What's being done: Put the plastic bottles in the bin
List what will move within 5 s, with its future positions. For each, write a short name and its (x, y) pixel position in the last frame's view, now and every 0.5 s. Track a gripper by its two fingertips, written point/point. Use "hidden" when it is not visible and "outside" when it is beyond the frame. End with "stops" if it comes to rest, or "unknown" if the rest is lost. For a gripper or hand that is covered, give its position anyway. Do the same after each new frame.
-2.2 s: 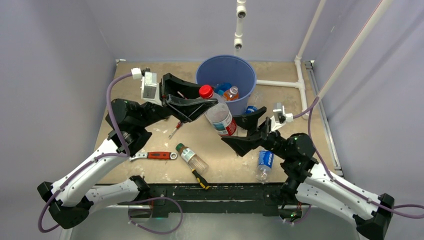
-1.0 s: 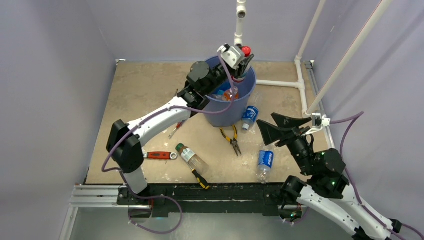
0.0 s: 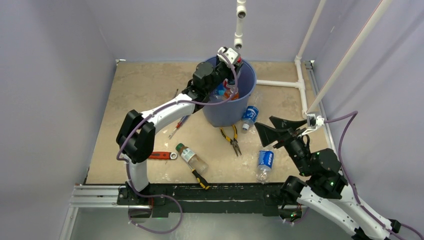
clear bottle with red and teal label: (233, 75) (234, 76) (235, 76) (235, 78) (227, 83) (221, 88) stops
robot's left gripper: (237, 57)/(242, 62) (236, 57)/(242, 61) (235, 53)/(241, 57) (235, 61)/(241, 64) (227, 57)/(244, 68) (181, 49)/(205, 57) (166, 87)/(189, 90) (164, 94)/(187, 97) (164, 95)/(187, 98) (167, 98)/(189, 102) (169, 99)/(191, 103)
robot's right gripper: (255, 122)/(269, 116) (256, 122)/(270, 117) (257, 122)/(271, 117) (257, 123)/(271, 118) (258, 122)/(272, 118) (260, 118)/(275, 120) (256, 121)/(271, 129) (266, 125)/(279, 137) (263, 127)/(277, 140) (258, 135)/(274, 145) (257, 139)/(273, 150)

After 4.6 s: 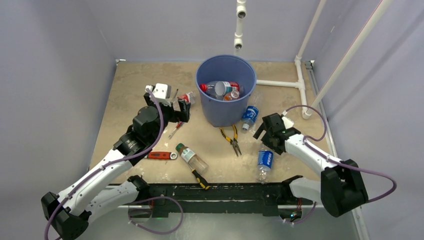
clear bottle with red and teal label: (221, 88) (221, 88) (221, 88) (221, 88) (221, 88) (221, 88) (221, 88) (222, 87) (219, 85) (212, 86) (206, 88)
clear bottle with red label: (184, 101) (184, 101) (184, 101) (183, 102) (183, 103) (184, 102) (184, 102) (184, 102) (184, 102) (181, 98) (177, 93)
blue plastic bin: (226, 89) (226, 89) (226, 89) (226, 89) (226, 89) (226, 89) (226, 89) (227, 89) (225, 87) (217, 87) (210, 87)
orange bottle with white cap: (231, 96) (231, 96) (231, 96) (231, 96) (231, 96) (231, 96) (231, 96) (233, 95) (232, 92) (224, 94) (217, 98)
robot's left gripper: (168, 99)/(190, 103) (170, 100)/(191, 104) (168, 100)/(190, 103) (156, 99)/(179, 98) (184, 61)/(207, 60) (200, 69)/(218, 70) (192, 70)/(208, 70) (197, 73)/(203, 73) (197, 73)/(198, 73) (181, 68)/(182, 68) (184, 69)/(185, 69)
robot's right gripper: (258, 137)/(274, 148) (256, 139)/(271, 150) (254, 140)/(269, 149) (250, 136)/(265, 145) (252, 120)/(267, 129) (260, 109)/(274, 118) stops

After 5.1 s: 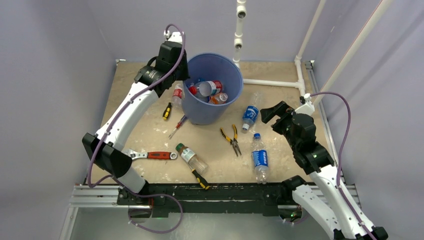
clear bottle with red label: (178, 93) (179, 93) (179, 93) (179, 93) (179, 93) (179, 91) (183, 82) (187, 74) (192, 79) (199, 100) (200, 105)
robot's left gripper: (185, 71)/(187, 71) (187, 74)/(195, 74) (147, 67)/(166, 61) (161, 81)/(178, 78) (171, 89)/(187, 87) (175, 100)/(185, 99) (165, 80)/(174, 78) (165, 57)/(174, 60) (201, 104)/(204, 113) (201, 111)/(204, 120) (200, 110)/(204, 120)
robot's right gripper: (262, 109)/(277, 118) (262, 110)/(277, 119) (262, 110)/(277, 119) (262, 113)/(278, 121) (261, 113)/(277, 121) (262, 114)/(278, 122) (264, 112)/(280, 121) (259, 107)/(275, 108) (251, 102)/(262, 88) (232, 94)/(240, 76) (212, 88)/(220, 72)

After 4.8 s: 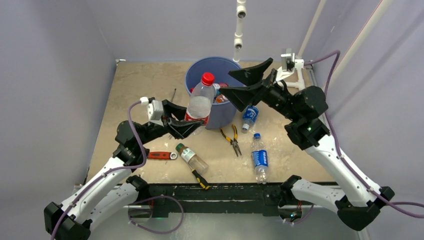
clear bottle with red label: (200, 104) (201, 105) (201, 106) (203, 107) (237, 95) (235, 70) (205, 68) (212, 69) (229, 64) (225, 78) (226, 84)
robot's left gripper: (200, 111)/(203, 120) (201, 111)/(205, 121) (202, 112)/(205, 121) (200, 110)/(207, 127) (187, 100)/(200, 120) (172, 95)/(190, 109) (164, 94)/(185, 104) (165, 94)/(185, 104) stops
robot's right gripper: (221, 87)/(229, 71) (205, 88)/(212, 73) (204, 83)/(209, 73) (200, 82)/(203, 77) (248, 68)/(254, 63) (238, 35)/(246, 34) (204, 40)/(212, 38) (214, 39)/(221, 38) (227, 39)/(235, 37) (217, 59)/(224, 56) (215, 64)/(230, 60)

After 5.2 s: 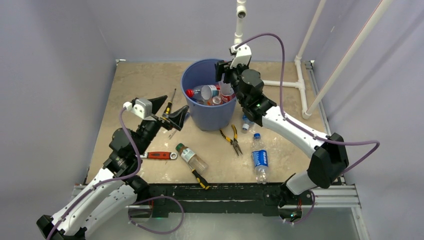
robot's left gripper: (168, 95)/(188, 105) (170, 95)/(189, 106) (170, 95)/(190, 106) (170, 95)/(190, 106) (170, 95)/(190, 106) (173, 96)/(192, 106) (169, 90)/(190, 95) (173, 71)/(197, 70) (175, 78)/(192, 79) (184, 80)/(186, 80) (186, 78)/(188, 78)
robot's right gripper: (216, 63)/(232, 59) (222, 66)/(230, 65) (227, 72)/(229, 72) (217, 51)/(231, 50) (222, 60)/(230, 59) (227, 67)/(234, 66) (224, 68)/(242, 66) (246, 68)/(265, 69) (250, 85)/(268, 85) (251, 90)/(269, 90) (250, 91)/(269, 90)

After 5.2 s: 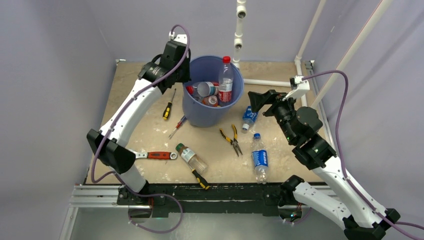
clear bottle with red and teal label: (205, 88) (197, 82) (175, 63) (151, 53) (135, 69) (127, 70) (129, 76) (131, 81) (132, 86) stops
clear bottle with red label: (225, 82) (217, 75) (193, 49) (164, 33) (140, 48) (128, 48) (130, 55) (131, 62) (132, 68) stops
blue plastic bin: (212, 90) (204, 83) (181, 62) (156, 50) (138, 68) (127, 68) (129, 74) (132, 80) (133, 86) stops
orange bottle with white cap: (211, 101) (204, 96) (188, 75) (168, 59) (152, 69) (143, 67) (145, 73) (146, 78) (147, 82) stops
robot's left gripper: (185, 75)/(187, 75) (181, 70)/(182, 70) (158, 58)/(159, 57) (124, 47)/(125, 46) (109, 68)/(110, 66) (102, 77)/(102, 75) (107, 87)/(108, 85) (108, 91)/(109, 90) (100, 88)/(105, 67) (154, 64)/(175, 54) (180, 103)/(200, 107)
robot's right gripper: (250, 91)/(269, 91) (251, 91)/(269, 91) (252, 92)/(270, 92) (254, 94)/(272, 93) (251, 98)/(269, 97) (249, 100)/(267, 98) (249, 100)/(266, 99) (248, 100)/(265, 99) (247, 100)/(265, 99) (243, 106)/(260, 107) (245, 114)/(261, 119)

